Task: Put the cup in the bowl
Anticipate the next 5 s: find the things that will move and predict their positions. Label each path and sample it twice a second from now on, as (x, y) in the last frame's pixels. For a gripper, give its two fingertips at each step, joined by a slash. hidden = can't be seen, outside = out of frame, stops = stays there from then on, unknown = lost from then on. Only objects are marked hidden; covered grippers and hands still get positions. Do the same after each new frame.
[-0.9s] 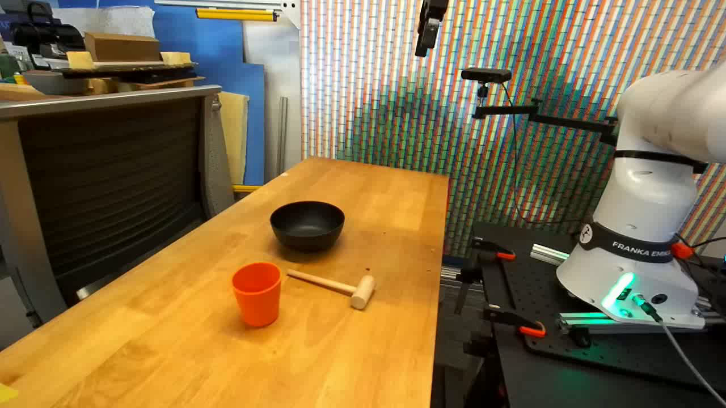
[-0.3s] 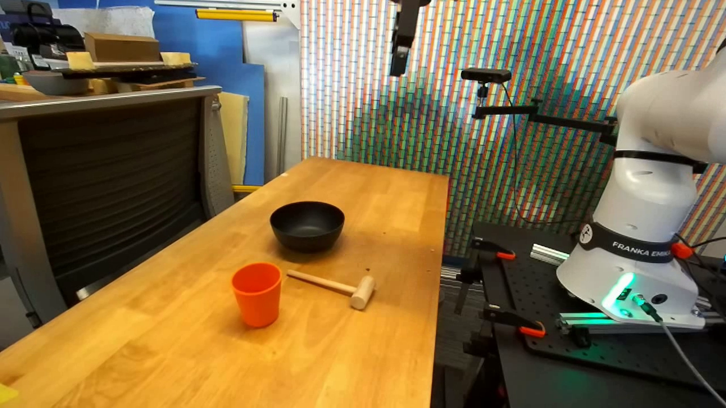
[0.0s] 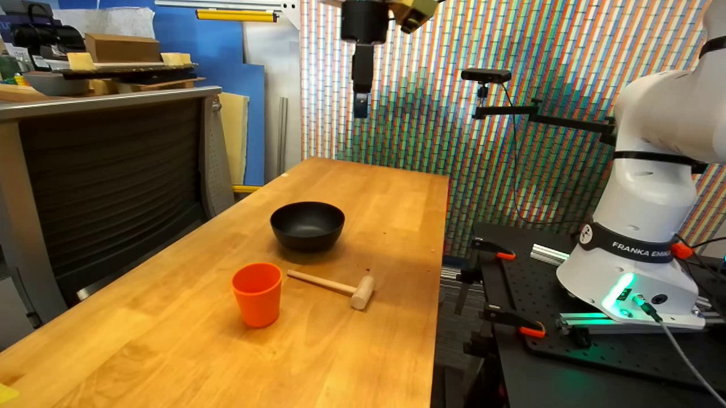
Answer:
orange plastic cup: (258, 295) (258, 295) (258, 295) (258, 295) (258, 295) (260, 294) (269, 274) (252, 177) (274, 190) (295, 204) (312, 217)
gripper: (359, 112)/(361, 117) (301, 185)/(300, 200) (263, 225)/(256, 246) (277, 240)/(272, 260) (280, 254)/(275, 274) (274, 265)/(273, 273) (277, 259)/(276, 261) (266, 158)/(265, 159) (318, 151)/(317, 152) (323, 184)/(322, 185) (324, 205)/(323, 206)

